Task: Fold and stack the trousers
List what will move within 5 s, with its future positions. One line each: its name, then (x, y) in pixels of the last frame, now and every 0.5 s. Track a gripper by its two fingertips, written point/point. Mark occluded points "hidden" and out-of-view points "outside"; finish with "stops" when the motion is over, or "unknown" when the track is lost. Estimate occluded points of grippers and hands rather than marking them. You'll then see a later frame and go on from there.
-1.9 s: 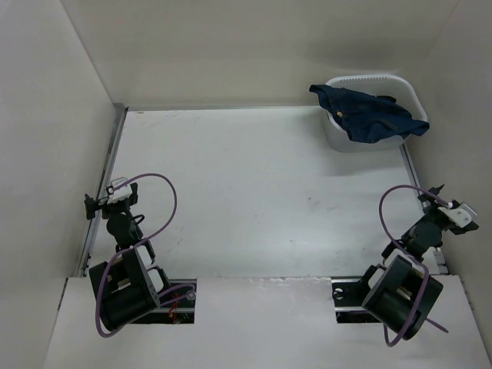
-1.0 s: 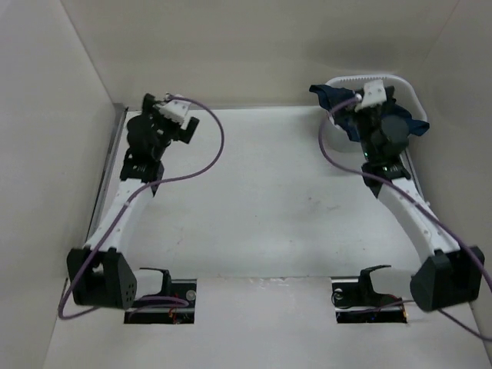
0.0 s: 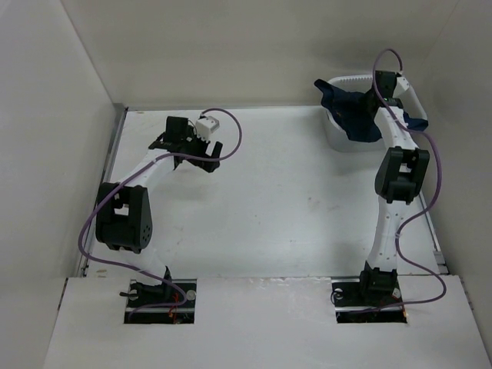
dark blue jeans: (367, 114) (351, 115) (280, 127) (285, 165) (292, 176) (293, 201) (300, 218) (305, 219) (282, 196) (234, 178) (228, 189)
robot's left gripper: (200, 152)/(219, 165) (191, 148)/(205, 156) (138, 136)/(162, 140) (136, 147)/(168, 154) (179, 157)/(203, 165) (233, 136)/(252, 146) (294, 157)/(309, 172) (300, 168)/(302, 169) (236, 78)/(238, 79) (166, 130)/(177, 133) (105, 165)/(128, 166)
robot's right gripper: (363, 103)/(363, 104) (350, 73)/(350, 73) (246, 46)/(246, 46) (282, 199)/(308, 198) (255, 217)/(280, 215) (271, 244)/(273, 244) (295, 297)/(299, 298) (305, 298)/(309, 299) (325, 229)/(328, 231) (320, 176)/(331, 178) (327, 194)/(349, 207)

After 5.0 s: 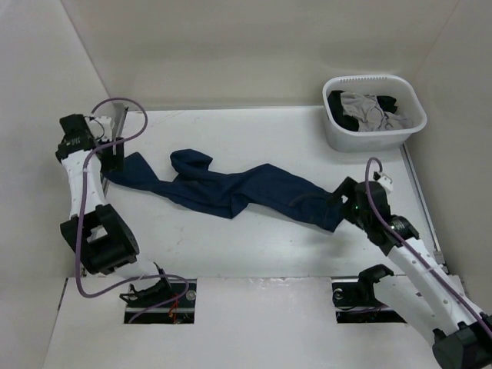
dark blue jeans: (228, 189) (228, 189) (230, 188) (253, 179) (250, 185) (250, 185) (251, 184) (251, 184) (250, 186) (250, 196) (247, 201)
robot's left gripper: (101, 168)/(124, 169) (100, 194)/(121, 188) (109, 182)/(128, 177) (130, 168)/(132, 168) (97, 166)/(100, 168) (148, 142)/(163, 147) (112, 152)/(128, 147) (120, 155)/(135, 150) (133, 154)/(135, 154) (84, 172)/(87, 173) (133, 142)/(147, 150)
robot's right gripper: (327, 197)/(348, 212) (326, 213)/(339, 227) (342, 203)/(342, 203) (363, 158)/(363, 158) (378, 166)/(378, 166) (370, 173)/(370, 173) (363, 179)/(363, 179) (362, 183)/(362, 183) (363, 183)/(363, 183) (372, 178)/(372, 178) (361, 178)/(361, 178)

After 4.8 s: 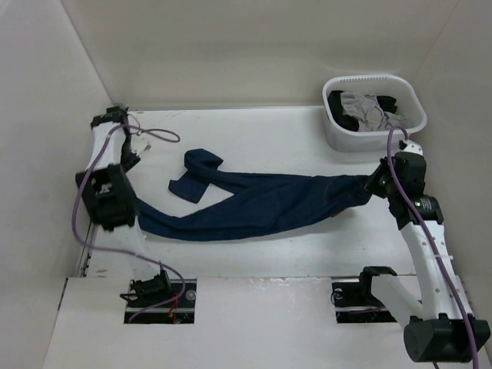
dark blue jeans: (249, 201) (244, 201) (240, 201) (239, 196) (242, 198) (246, 211) (251, 221) (248, 220) (248, 219) (251, 217) (256, 219)
robot's left gripper: (108, 177)/(115, 183) (113, 154)/(132, 156) (109, 206)/(125, 204) (104, 202)/(106, 202) (84, 227)/(87, 228) (74, 228)/(93, 233) (164, 157)/(178, 164) (179, 175)/(191, 180) (175, 188)/(187, 191) (173, 186)/(175, 187) (128, 154)/(130, 155)
robot's right gripper: (367, 178)/(367, 178) (361, 183)/(361, 183) (362, 187)/(362, 187) (369, 179)/(369, 179) (387, 209)/(387, 209) (383, 223)/(396, 251) (352, 199)/(371, 219) (340, 187)/(357, 205) (337, 187)/(355, 205) (355, 197)/(355, 198) (373, 210)/(379, 218)

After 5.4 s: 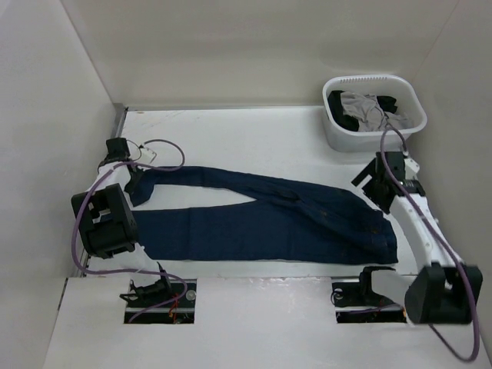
dark blue jeans: (258, 223) (258, 222) (258, 220) (258, 215) (260, 213) (260, 213) (260, 213) (259, 208) (252, 195) (228, 216) (228, 216)
robot's left gripper: (124, 187)/(126, 188) (107, 177)/(124, 185) (125, 189)/(140, 199) (120, 185)/(121, 186) (108, 185)/(115, 190) (136, 130)/(151, 136) (145, 147)/(158, 150) (152, 157)/(154, 158) (109, 122)/(111, 122) (117, 203)/(119, 204) (118, 202)/(120, 203)
robot's right gripper: (359, 185)/(380, 204) (334, 196)/(348, 205) (339, 196)/(339, 196) (344, 177)/(344, 177) (353, 180)/(353, 180) (351, 181)/(351, 181) (349, 180)/(349, 180) (350, 175)/(350, 175) (360, 141)/(360, 141) (332, 206)/(352, 223) (346, 194)/(358, 218)

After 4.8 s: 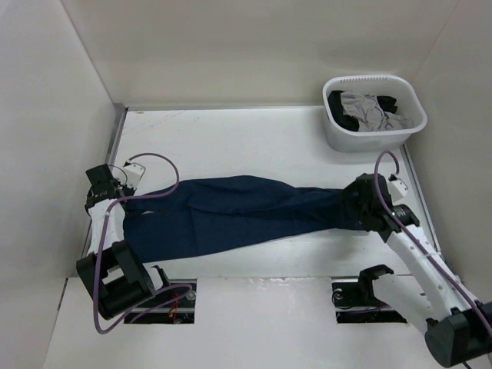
dark blue jeans: (228, 216) (229, 216) (231, 215) (233, 208) (243, 213) (248, 216) (249, 214) (242, 206) (234, 220) (245, 216) (254, 213)
robot's left gripper: (118, 204)/(120, 205) (118, 200)/(120, 201) (114, 195)/(116, 195) (92, 168)/(94, 169) (115, 232)/(117, 233) (116, 246)/(118, 247) (114, 240)/(116, 241) (92, 195)/(95, 196) (89, 185)/(91, 186) (91, 166)/(93, 166) (121, 230)/(123, 231)
robot's right gripper: (342, 194)/(359, 215) (347, 186)/(355, 212) (361, 193)/(361, 193) (352, 144)/(352, 144) (368, 194)/(369, 195) (367, 187)/(373, 212) (363, 163)/(363, 163) (356, 153)/(356, 153) (366, 182)/(366, 182) (370, 142)/(370, 142) (374, 189)/(375, 191)

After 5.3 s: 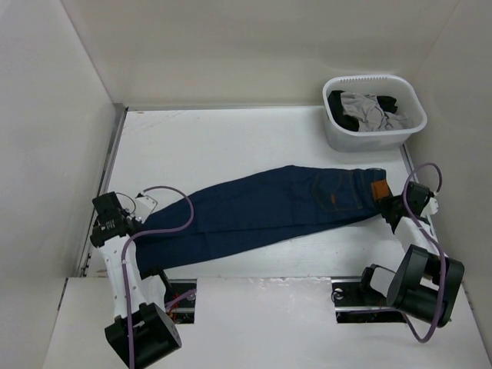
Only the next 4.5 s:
dark blue jeans: (254, 215) (257, 218) (256, 216) (258, 215) (261, 216) (261, 216) (261, 216) (261, 216) (264, 198) (260, 196)
robot's left gripper: (118, 237)/(120, 239) (117, 245)/(128, 256) (115, 229)/(125, 242) (126, 225)/(130, 239) (125, 219)/(128, 233) (132, 203)/(149, 205) (124, 232)/(138, 219) (133, 229)/(135, 227) (129, 172)/(132, 171) (97, 166)/(115, 165)
robot's right gripper: (381, 202)/(381, 203) (386, 195)/(392, 219) (385, 193)/(390, 210) (393, 204)/(393, 204) (387, 187)/(404, 209) (363, 173)/(385, 190) (346, 176)/(370, 191) (350, 172)/(374, 188) (339, 175)/(363, 187) (282, 192)/(305, 189)

